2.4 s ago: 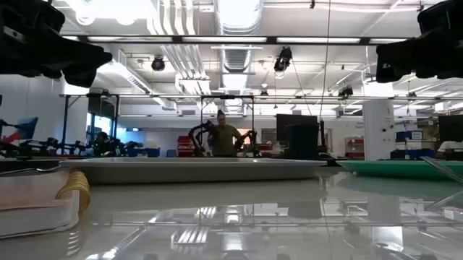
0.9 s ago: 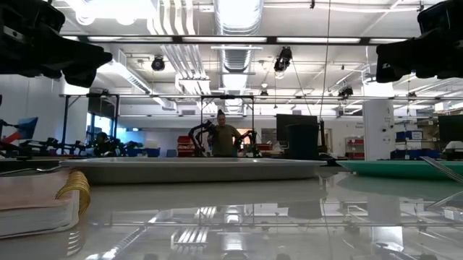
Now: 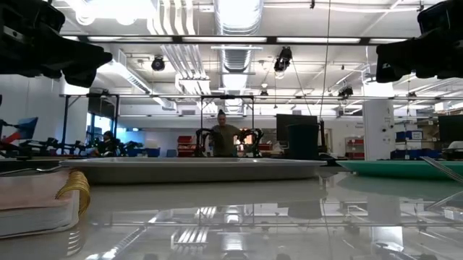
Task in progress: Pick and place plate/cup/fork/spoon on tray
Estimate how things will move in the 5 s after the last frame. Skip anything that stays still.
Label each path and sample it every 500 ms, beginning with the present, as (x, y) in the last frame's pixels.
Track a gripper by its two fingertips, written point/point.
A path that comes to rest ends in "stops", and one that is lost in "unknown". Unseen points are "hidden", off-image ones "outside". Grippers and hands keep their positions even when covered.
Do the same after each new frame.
green plastic plate: (418, 168) (418, 168) (418, 168) (418, 168) (418, 168) (418, 168) (418, 168) (418, 168) (418, 168) (415, 167) (395, 150)
robot's left gripper: (108, 63)/(102, 59) (110, 54)/(104, 50) (107, 16)/(101, 9) (107, 14)/(101, 7) (107, 13)/(101, 6) (105, 7)/(99, 0) (106, 6)/outside (110, 14)/(106, 7) stops
robot's right gripper: (378, 65)/(378, 65) (370, 56)/(370, 56) (359, 65)/(359, 65) (348, 58)/(348, 58) (351, 96)/(351, 96) (380, 101)/(380, 101) (382, 131)/(382, 131) (371, 153)/(379, 150) (371, 176)/(379, 169) (378, 177)/(379, 175) (384, 141)/(385, 141)

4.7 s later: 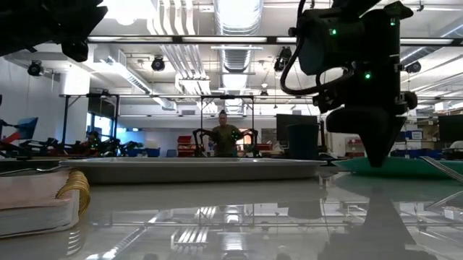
green plastic plate: (413, 167) (383, 138) (352, 109) (309, 97) (244, 109) (205, 127) (184, 147) (179, 156) (176, 162) stops
robot's left gripper: (110, 14)/(106, 7) (110, 14)/(106, 7) (110, 14)/(106, 7) (110, 14)/(106, 7) (110, 14)/(106, 7) (110, 14)/(106, 7) (110, 14)/(106, 7) (110, 14)/(106, 7) (113, 20)/(109, 13) (137, 50)/(136, 43) (174, 77)/(174, 77)
robot's right gripper: (380, 169)/(380, 169) (382, 118)/(382, 118) (345, 66)/(345, 66) (289, 30)/(289, 30) (238, 56)/(238, 55) (224, 119)/(224, 119) (188, 142)/(188, 142) (185, 151)/(186, 147) (234, 107)/(233, 106) (268, 68)/(268, 68) (303, 19)/(303, 19)

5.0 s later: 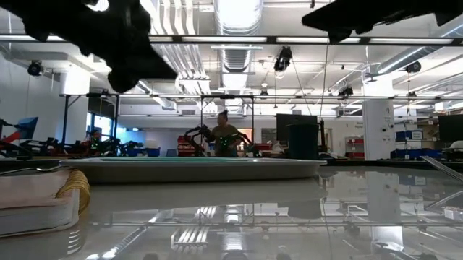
green plastic plate: (176, 162) (176, 162) (176, 162) (177, 162) (183, 162) (190, 162) stops
robot's left gripper: (174, 77)/(174, 77) (190, 126)/(190, 126) (191, 151)/(191, 151) (199, 162)/(199, 162) (212, 159)/(212, 159) (221, 131)/(221, 131) (218, 39)/(218, 39) (190, 28)/(190, 28) (166, 19)/(166, 19) (159, 18)/(159, 18) (159, 18)/(159, 18)
robot's right gripper: (303, 19)/(303, 19) (314, 9)/(314, 9) (313, 17)/(313, 17) (312, 22)/(312, 22) (312, 25)/(312, 25) (311, 36)/(311, 36) (315, 76)/(315, 76) (298, 103)/(298, 103) (293, 108)/(293, 108) (288, 115)/(296, 116) (290, 130)/(295, 130)

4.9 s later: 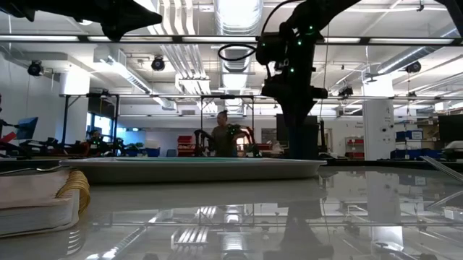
dark blue cup: (303, 144) (303, 144) (300, 140) (276, 130) (252, 124) (229, 130) (229, 139) (228, 144) stops
robot's left gripper: (159, 18)/(159, 18) (159, 18)/(159, 18) (159, 19)/(159, 19) (159, 19)/(159, 19) (159, 18)/(159, 18) (159, 17)/(159, 17) (159, 17)/(159, 17) (159, 17)/(159, 17) (159, 17)/(159, 17) (163, 36)/(163, 36) (144, 97)/(144, 97)
robot's right gripper: (289, 129)/(296, 129) (292, 129)/(292, 129) (290, 123)/(290, 123) (281, 116)/(281, 116) (250, 102)/(250, 102) (228, 110)/(228, 110) (227, 126)/(227, 126) (223, 126)/(224, 125) (236, 109)/(240, 108) (243, 63)/(245, 65) (287, 61)/(286, 64)

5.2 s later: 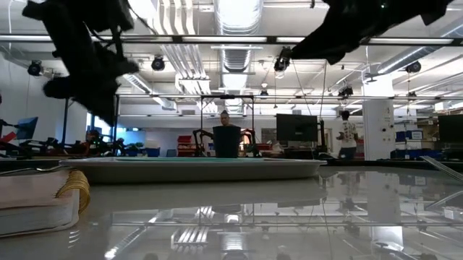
metal spoon: (30, 170) (30, 170) (30, 170) (30, 170) (30, 170) (30, 170) (30, 170) (31, 170) (56, 155) (97, 129) (138, 103)
robot's left gripper: (110, 124)/(110, 124) (54, 143)/(54, 143) (43, 155)/(43, 155) (39, 161)/(39, 161) (53, 160)/(53, 160) (24, 155)/(24, 155) (23, 158)/(31, 160) (19, 167)/(29, 170) (27, 166)/(28, 166) (80, 121)/(80, 121) (135, 97)/(135, 97)
robot's right gripper: (291, 52)/(290, 55) (301, 40)/(300, 42) (303, 41)/(301, 43) (305, 47)/(303, 48) (305, 47)/(303, 48) (306, 48)/(304, 50) (306, 49)/(304, 51) (306, 50)/(304, 51) (306, 51)/(304, 52) (306, 51)/(304, 52) (307, 45)/(305, 46)

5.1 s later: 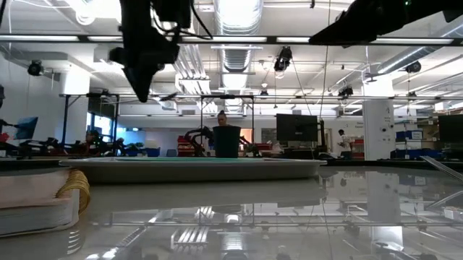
metal spoon: (146, 98) (164, 122) (169, 138) hidden hidden hidden hidden hidden hidden hidden hidden
robot's left gripper: (142, 100)/(142, 100) (164, 123)/(164, 123) (164, 139)/(164, 139) (164, 150)/(164, 150) (165, 153)/(165, 153) (160, 162)/(160, 162) (164, 162)/(164, 162) (161, 152)/(161, 154) (174, 101)/(176, 101) (178, 74)/(180, 72) (178, 75)/(179, 73)
robot's right gripper: (311, 39)/(309, 41) (330, 34)/(328, 37) (330, 37)/(327, 39) (330, 38)/(328, 40) (330, 38)/(328, 40) (330, 38)/(328, 40) (330, 38)/(328, 40) (330, 38)/(328, 40) (335, 64)/(333, 69) (418, 93)/(417, 100) outside

